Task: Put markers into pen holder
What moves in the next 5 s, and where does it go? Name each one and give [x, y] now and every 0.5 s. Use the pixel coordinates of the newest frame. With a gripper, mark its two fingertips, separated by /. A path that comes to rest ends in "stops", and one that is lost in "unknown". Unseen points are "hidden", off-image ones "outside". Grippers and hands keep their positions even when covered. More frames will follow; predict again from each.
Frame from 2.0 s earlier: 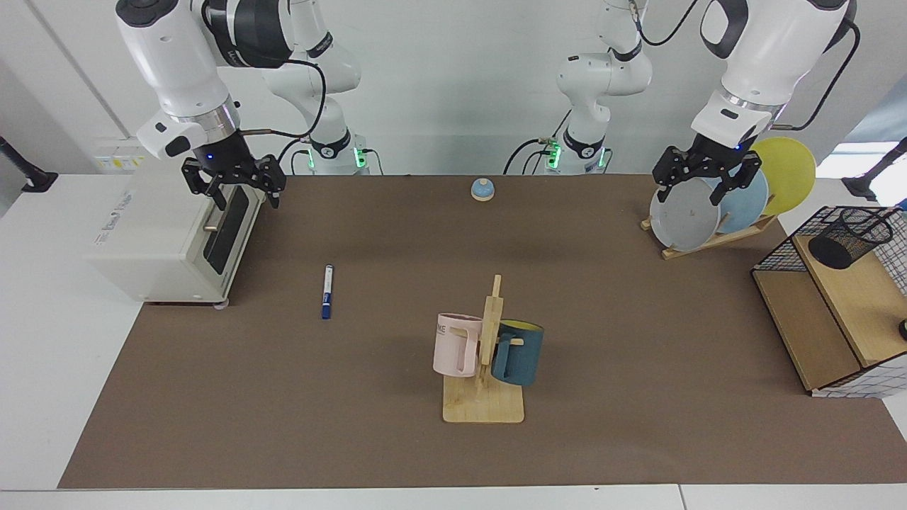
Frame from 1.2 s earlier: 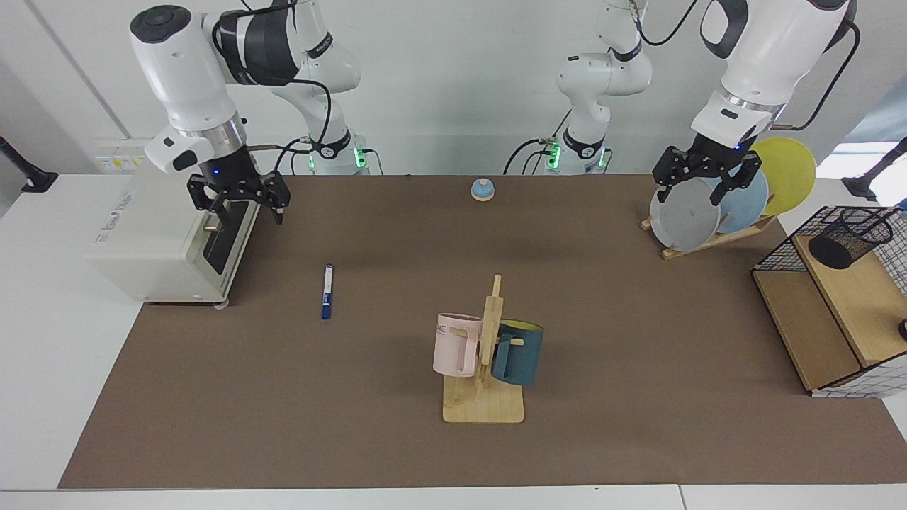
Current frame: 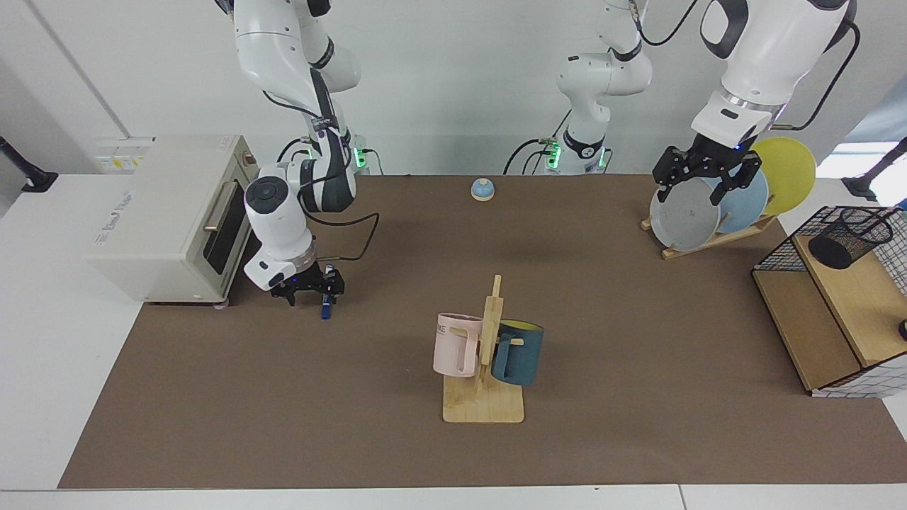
blue and white marker: [327, 290] [327, 290] [327, 290] [330, 288] [367, 252] [422, 208] [448, 201] [499, 210] [510, 213] stops
robot's left gripper: [660, 199]/[708, 201] [660, 199]/[708, 201] [660, 199]/[708, 201] [660, 199]/[708, 201] [660, 199]/[708, 201] [652, 193]/[700, 199] [609, 176]/[649, 203] [557, 162]/[585, 194] [541, 176]/[556, 207] [529, 181]/[540, 210] [521, 197]/[528, 217]
robot's right gripper: [292, 304]/[331, 302] [309, 304]/[338, 303] [315, 306]/[331, 306] [322, 306]/[328, 306] [353, 267]/[360, 268] [412, 216]/[417, 220] [422, 209]/[423, 215] [474, 217]/[475, 223] [490, 221]/[492, 227] stops

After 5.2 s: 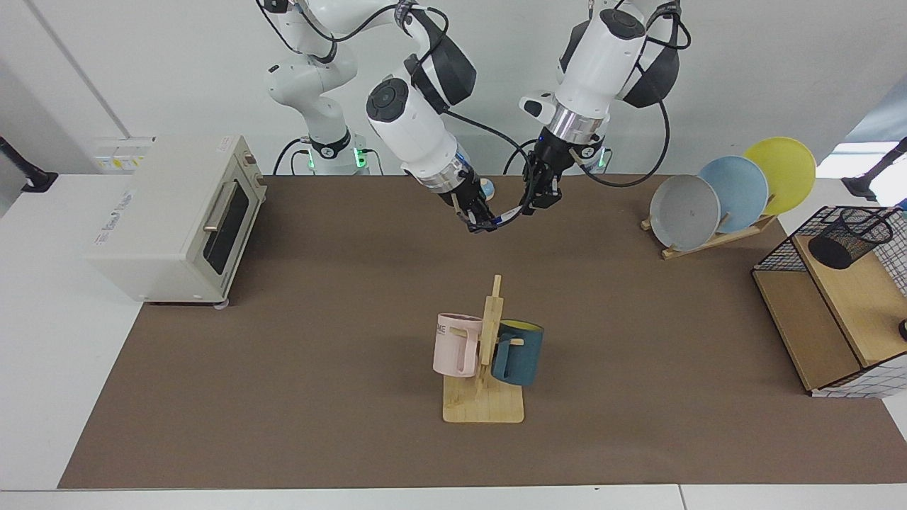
blue and white marker: [513, 213] [515, 213] [578, 223] [686, 214] [802, 197] [864, 178] [882, 196] [888, 203] [881, 210] [872, 220] [859, 229]
robot's left gripper: [523, 208]/[526, 215] [522, 208]/[524, 214] [587, 212]/[591, 219] [721, 210]/[728, 216] [816, 171]/[825, 177] [882, 153]/[891, 159] [904, 167]/outside outside [900, 186]/[906, 193] [887, 198]/[893, 206] [878, 197]/[891, 216]
robot's right gripper: [490, 219]/[491, 225] [485, 210]/[490, 229] [402, 201]/[434, 221] [295, 209]/[339, 211] [254, 191]/[304, 186] [250, 189]/[300, 183] [240, 184]/[289, 176] [228, 185]/[278, 177] stops

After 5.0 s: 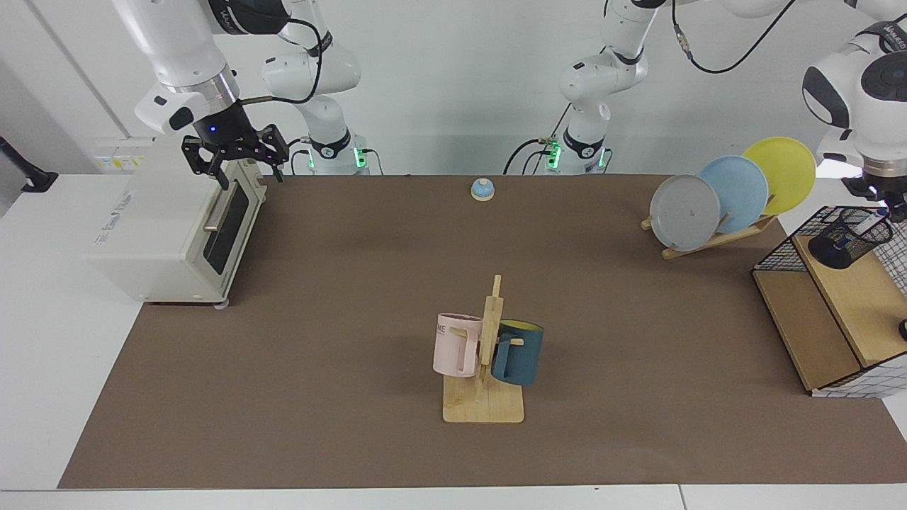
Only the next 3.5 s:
robot's left gripper: [878, 197]/[891, 216] [853, 196]/[880, 234] [776, 220]/[813, 252] [701, 235]/[745, 260] [666, 230]/[715, 238] [689, 227]/[733, 226] [686, 188]/[733, 188] [681, 191]/[729, 190]

